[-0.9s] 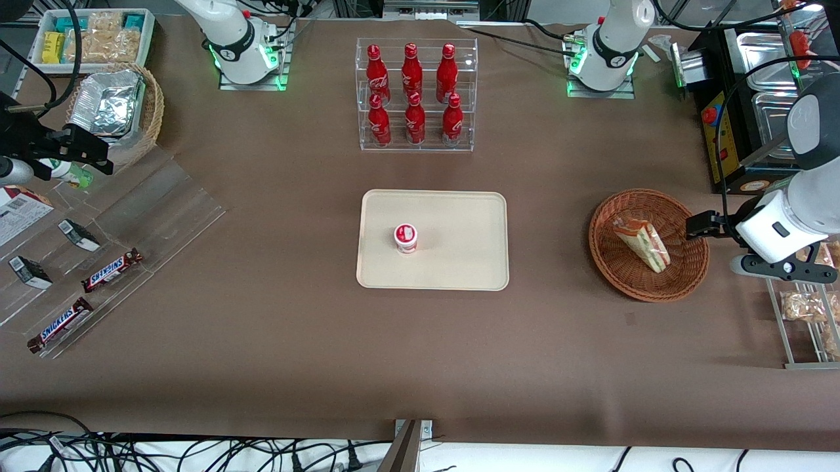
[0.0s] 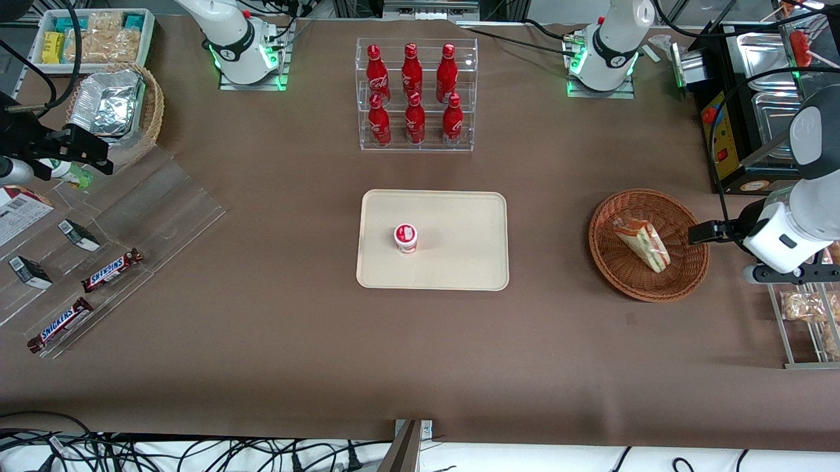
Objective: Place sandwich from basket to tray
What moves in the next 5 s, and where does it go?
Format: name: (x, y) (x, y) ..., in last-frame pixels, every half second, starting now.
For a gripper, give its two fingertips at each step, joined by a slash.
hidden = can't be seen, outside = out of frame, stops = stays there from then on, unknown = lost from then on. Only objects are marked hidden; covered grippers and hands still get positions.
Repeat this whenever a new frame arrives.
wrapped triangular sandwich: (643, 244) (643, 244) (643, 244) (643, 244) (643, 244) (643, 244) (643, 244) (644, 246) (645, 248) (642, 248) (584, 246)
gripper: (692, 240)/(740, 238) (672, 252)/(711, 233) (645, 256)/(678, 235) (644, 255)/(671, 229) (637, 251)/(664, 225) (633, 249)/(658, 223) (633, 248)/(654, 226) (639, 241)/(645, 234) (639, 242)/(646, 236) (649, 233)/(659, 229) (566, 218)/(577, 217)

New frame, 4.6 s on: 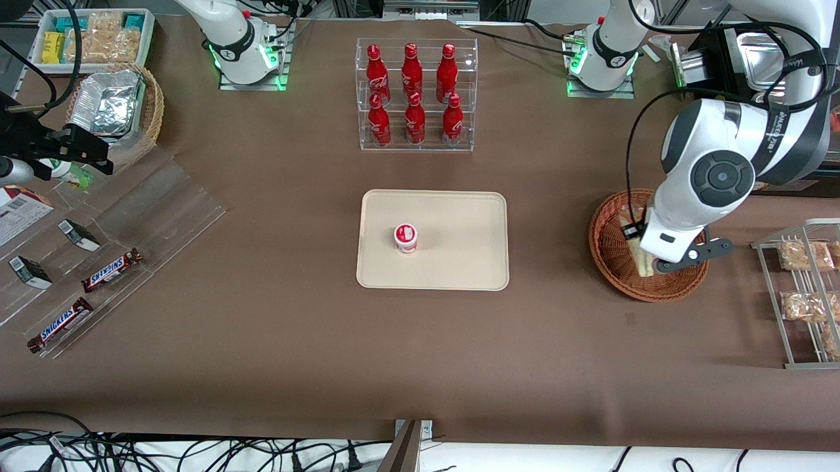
wrapped triangular sandwich: (640, 248) (568, 246) (496, 244) (478, 245) stops
gripper: (638, 233)/(648, 229) (549, 216)/(560, 215) (492, 222)/(501, 221) (473, 224)/(482, 223) (472, 231)/(481, 230) (470, 231)/(480, 230) (463, 231)/(485, 229) (460, 232)/(497, 226) (497, 225)/(539, 214) (551, 234)/(597, 223) (664, 228)/(713, 228)

